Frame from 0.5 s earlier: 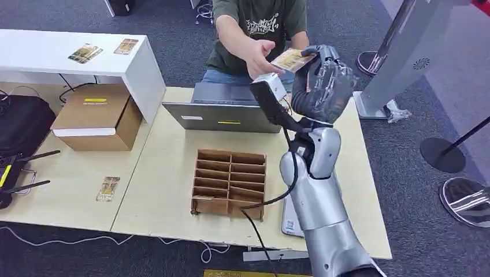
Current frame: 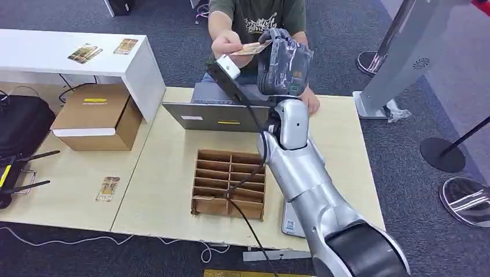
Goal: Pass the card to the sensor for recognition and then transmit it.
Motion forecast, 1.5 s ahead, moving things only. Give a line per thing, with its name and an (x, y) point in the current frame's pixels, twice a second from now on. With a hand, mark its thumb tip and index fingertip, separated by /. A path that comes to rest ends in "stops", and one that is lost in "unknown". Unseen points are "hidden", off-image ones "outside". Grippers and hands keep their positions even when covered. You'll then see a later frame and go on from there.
tan printed card: (252, 48) (246, 57) (227, 49) (198, 34)
five-fingered robot hand: (264, 48)/(260, 41) (258, 57)/(255, 50) (253, 65)/(260, 39) (248, 75)/(269, 21)
human hand on the left: (241, 47)/(247, 56) (240, 55)/(241, 63) (223, 45)/(222, 51) (196, 27)/(195, 34)

